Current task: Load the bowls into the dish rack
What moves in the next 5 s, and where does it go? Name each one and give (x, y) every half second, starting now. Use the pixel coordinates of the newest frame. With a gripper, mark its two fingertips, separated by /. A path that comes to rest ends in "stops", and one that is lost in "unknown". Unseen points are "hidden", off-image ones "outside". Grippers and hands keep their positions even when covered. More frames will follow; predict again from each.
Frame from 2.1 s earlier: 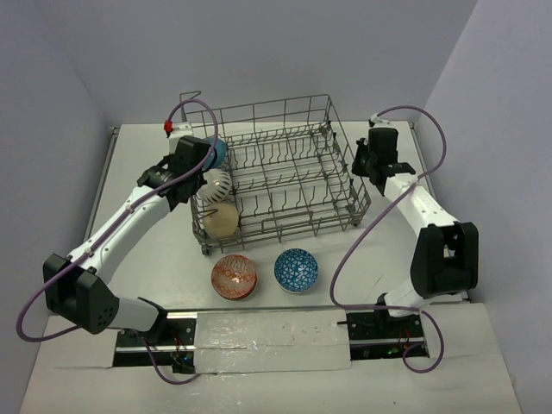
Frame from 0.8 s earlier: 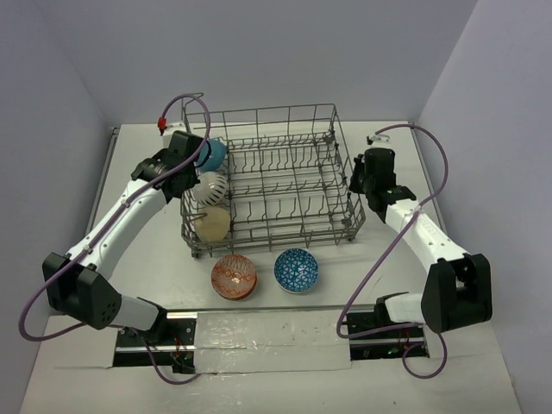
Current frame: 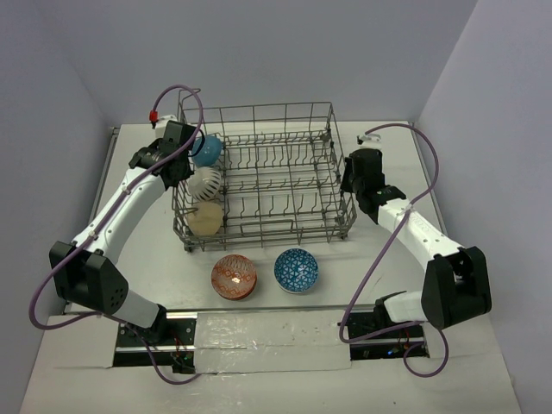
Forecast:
robot's left gripper: (171, 174)/(176, 173) (161, 169)/(170, 166) (152, 165)/(162, 160) (147, 155)/(157, 149) (134, 155)/(145, 148) (129, 169)/(141, 160) (132, 167)/(143, 159) (144, 172)/(154, 167) (149, 188)/(158, 186) (191, 217)/(198, 218) (234, 243)/(240, 246)
robot's right gripper: (344, 177)/(346, 178) (332, 182)/(342, 183) (329, 185)/(343, 186) (339, 160)/(359, 163) (335, 146)/(357, 146) (294, 181)/(312, 170) (272, 225)/(286, 208) (285, 213)/(303, 197) (294, 206)/(316, 191) (296, 203)/(319, 189) (298, 202)/(322, 188)

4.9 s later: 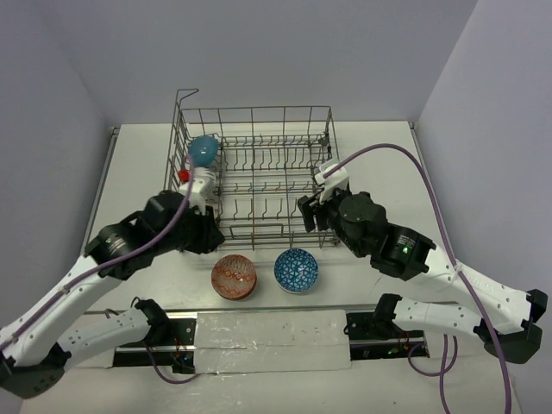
robot's left gripper: (218, 236)/(224, 237) (234, 247)/(241, 250) (238, 267)/(246, 270) (243, 274)/(250, 278) (245, 276)/(252, 280) (243, 281)/(250, 286) (245, 286)/(252, 291) (245, 287)/(252, 292) (243, 288)/(250, 294) (243, 289)/(247, 292) (238, 286)/(243, 289)
robot's right gripper: (297, 202)/(321, 188) (301, 201)/(326, 187) (301, 201)/(326, 187) (302, 200)/(327, 187) (313, 192)/(342, 182) (318, 187)/(348, 178) (315, 187)/(345, 179) stops

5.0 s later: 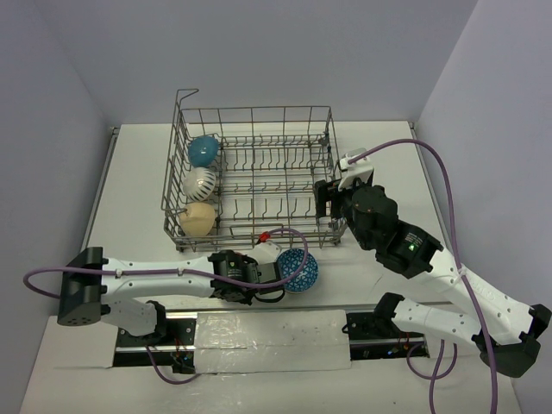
blue zigzag bowl with red patterned interior: hidden hidden hidden hidden hidden hidden (229, 232) (237, 189) (248, 164) (266, 154) (286, 146)
robot's left gripper: (239, 286)/(243, 289) (239, 281)/(242, 283) (238, 282)/(238, 282) (238, 279)/(238, 279) (245, 274)/(245, 274) (243, 266)/(243, 266) (239, 238)/(239, 238) (244, 178)/(244, 178) (262, 152)/(262, 152) (275, 144)/(275, 144) (290, 131)/(290, 131)
robot's right gripper: (314, 188)/(344, 179) (314, 188)/(344, 179) (315, 188)/(344, 179) (315, 188)/(344, 179) (315, 188)/(344, 179) (316, 187)/(345, 179) (318, 186)/(347, 178) (320, 185)/(350, 177) (323, 183)/(354, 177) (332, 180)/(363, 176) (333, 179)/(364, 176)

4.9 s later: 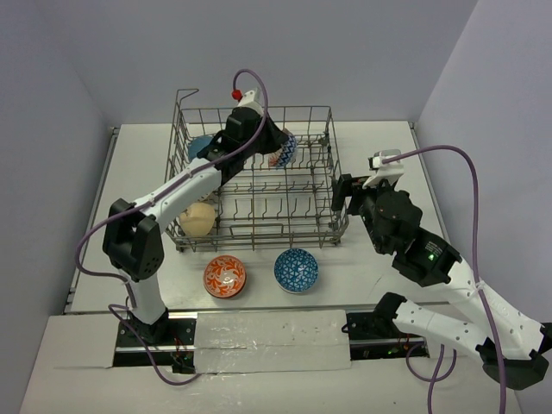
blue zigzag bowl with red patterned interior: (282, 148) (301, 138) (315, 133) (317, 134) (318, 134) (317, 135) (315, 135) (312, 134) (308, 133) (310, 133) (314, 134)
robot's left gripper: (287, 136)/(287, 136) (303, 124)/(303, 124) (311, 120)/(311, 120) (314, 118)/(314, 118) (313, 121)/(313, 121) (310, 124)/(310, 124) (309, 125)/(309, 125) (304, 125)/(304, 125) (301, 125)/(301, 125) (305, 124)/(305, 124) (309, 123)/(309, 123)
robot's right gripper: (333, 179)/(364, 176) (332, 180)/(362, 176) (326, 180)/(356, 176) (324, 179)/(354, 176) (322, 180)/(351, 176) (320, 181)/(349, 177) (318, 182)/(346, 177) stops

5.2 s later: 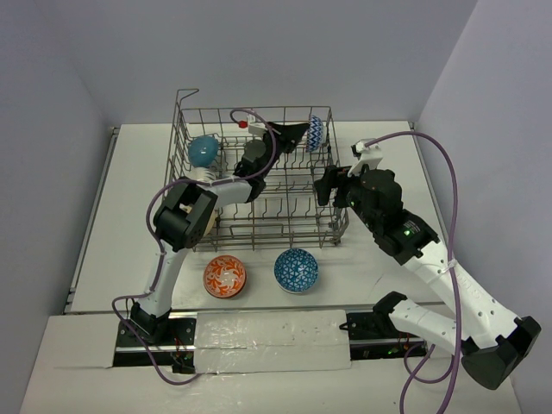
blue zigzag bowl with red patterned interior: (316, 134) (310, 134) (304, 134) (305, 134) (306, 133) (303, 132) (304, 139) (312, 149) stops
robot's left gripper: (308, 123)/(308, 123) (302, 125)/(302, 125) (298, 129)/(298, 129) (302, 127)/(302, 127) (303, 127)/(303, 127) (306, 131)/(306, 130) (304, 138)/(305, 137) (304, 142)/(305, 139) (301, 147)/(304, 142) (301, 130)/(305, 125) (309, 137)/(314, 131)

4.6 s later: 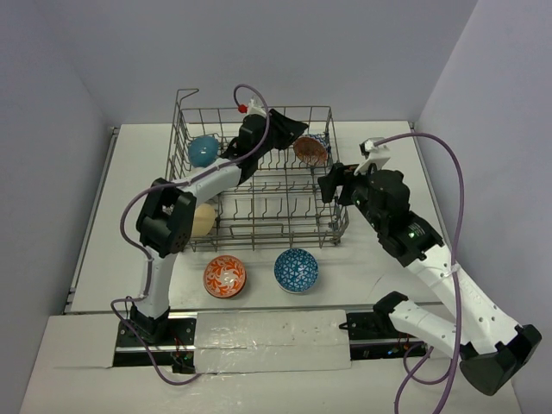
robot's left gripper: (302, 130)/(307, 124) (311, 138)/(315, 132) (316, 137)/(321, 131) (311, 137)/(315, 130) (311, 135)/(315, 129) (311, 136)/(315, 130) (311, 139)/(315, 133) (310, 145)/(315, 139) (312, 140)/(317, 134) (314, 138)/(318, 132) (317, 139)/(318, 138)

